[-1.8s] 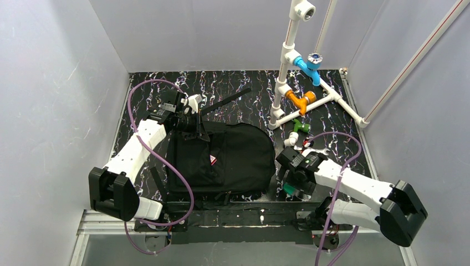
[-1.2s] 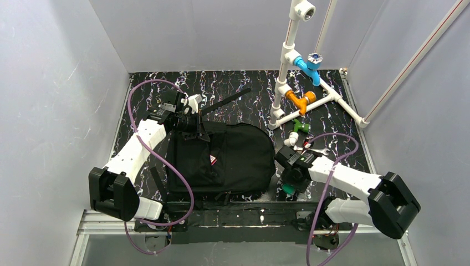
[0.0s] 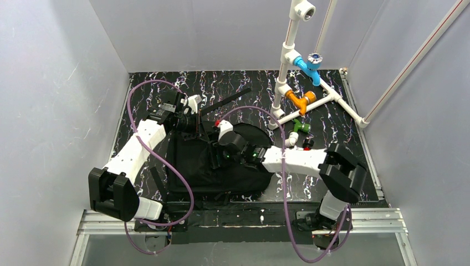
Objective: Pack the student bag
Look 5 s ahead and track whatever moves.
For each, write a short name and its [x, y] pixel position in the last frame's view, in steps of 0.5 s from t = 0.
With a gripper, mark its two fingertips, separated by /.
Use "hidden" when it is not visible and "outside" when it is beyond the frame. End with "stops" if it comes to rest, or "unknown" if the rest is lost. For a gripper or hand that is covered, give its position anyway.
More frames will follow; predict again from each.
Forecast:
right gripper: [213, 166]/[218, 168] [204, 155]/[210, 158] [205, 152]/[212, 157] [211, 150]/[218, 160] [210, 152]/[219, 159] [211, 152]/[221, 157] [217, 152]/[225, 156] [222, 151]/[229, 154] [267, 153]/[275, 157] [294, 153]/[303, 157] [301, 151]/[309, 155]

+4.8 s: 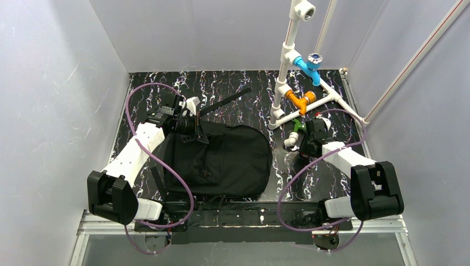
black backpack: [217, 159] [217, 159] [217, 159] [214, 159] [215, 159] [213, 159] [211, 160] [210, 160] [209, 162] stops
small red and black item: [305, 151] [305, 150] [246, 165] hidden [209, 154] [206, 160] [203, 165] [203, 166] hidden hidden hidden
left gripper: [199, 138]/[195, 139] [199, 138]/[195, 139] [199, 138]/[195, 139] [198, 138]/[194, 138] [198, 138]/[194, 139] [197, 139]/[193, 140] [196, 140]/[192, 141] [196, 141]/[192, 142] [197, 142]/[192, 143] [195, 144]/[188, 145] [183, 149]/[175, 153]
right gripper: [301, 152]/[309, 156] [301, 151]/[308, 155] [242, 160]/[253, 169] [213, 158]/[222, 162] [207, 152]/[217, 156] [205, 154]/[216, 157] [208, 158]/[218, 162] [211, 160]/[224, 164] [204, 161]/[216, 164] [201, 163]/[213, 165] [197, 172]/[210, 177]

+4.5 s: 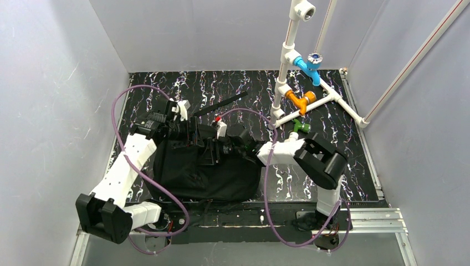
black backpack: [207, 163] [207, 163] [207, 163] [207, 163] [207, 163] [208, 162] [209, 161] [209, 159] [210, 156] [210, 154] [210, 152]
left gripper: [196, 144]/[189, 145] [184, 149]/[176, 153] [174, 154]/[165, 160] [175, 160]/[166, 167] [177, 166]/[168, 174] [180, 174]/[172, 181] [185, 180]/[178, 187] [188, 182]/[182, 189] [189, 176]/[182, 183] [197, 172]/[186, 179] [205, 169]/[193, 175]
right gripper: [201, 162]/[214, 165] [198, 171]/[210, 176] [194, 179]/[206, 186] [193, 179]/[204, 186] [193, 179]/[202, 185] [196, 179]/[204, 184] [199, 177]/[207, 180] [200, 174]/[207, 174] [197, 166]/[203, 167] [197, 159]/[203, 161] [201, 155]/[208, 157]

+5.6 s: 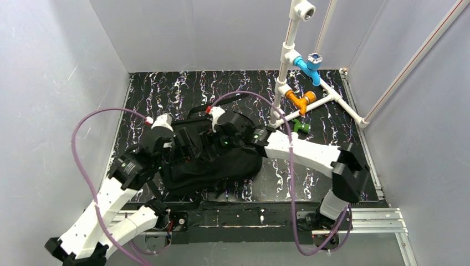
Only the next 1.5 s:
left gripper: [198, 152]/[189, 158] [205, 160]/[198, 162] [204, 157]/[197, 158] [198, 157]/[192, 158]
right gripper: [203, 156]/[212, 159] [217, 173]/[226, 175] [216, 177]/[224, 179] [214, 180]/[222, 183]

